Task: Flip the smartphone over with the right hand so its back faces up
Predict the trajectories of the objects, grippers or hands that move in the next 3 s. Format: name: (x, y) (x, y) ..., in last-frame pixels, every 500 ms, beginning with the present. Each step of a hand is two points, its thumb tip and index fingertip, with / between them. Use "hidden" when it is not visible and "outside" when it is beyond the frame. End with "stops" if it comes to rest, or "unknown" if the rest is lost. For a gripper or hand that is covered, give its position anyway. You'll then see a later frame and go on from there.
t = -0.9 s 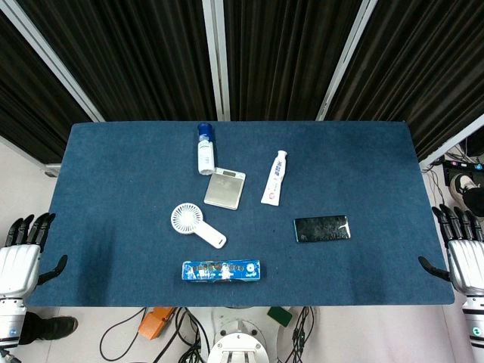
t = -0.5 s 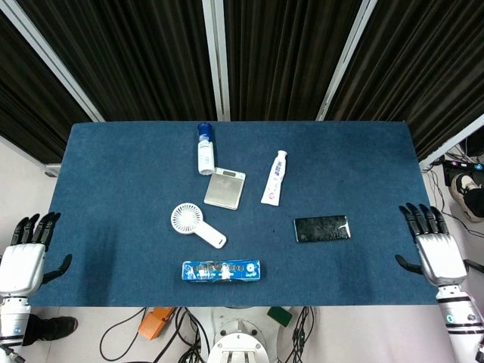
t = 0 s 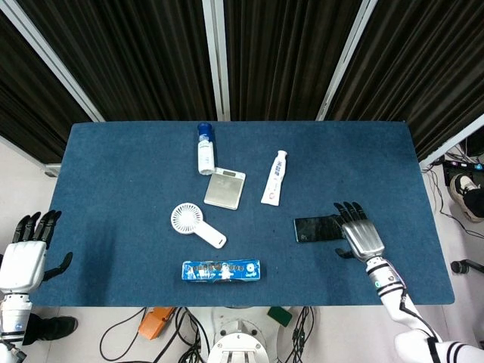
smartphone with teal back: (322, 228) (322, 228) (322, 228) (324, 223) (324, 211) (321, 206) (321, 206)
right robot hand: (337, 250)/(334, 217) (329, 247)/(324, 216) (327, 241)/(321, 214) (329, 234)/(321, 212) (328, 216)/(323, 200) (331, 201)/(326, 185) (381, 222)/(389, 184)

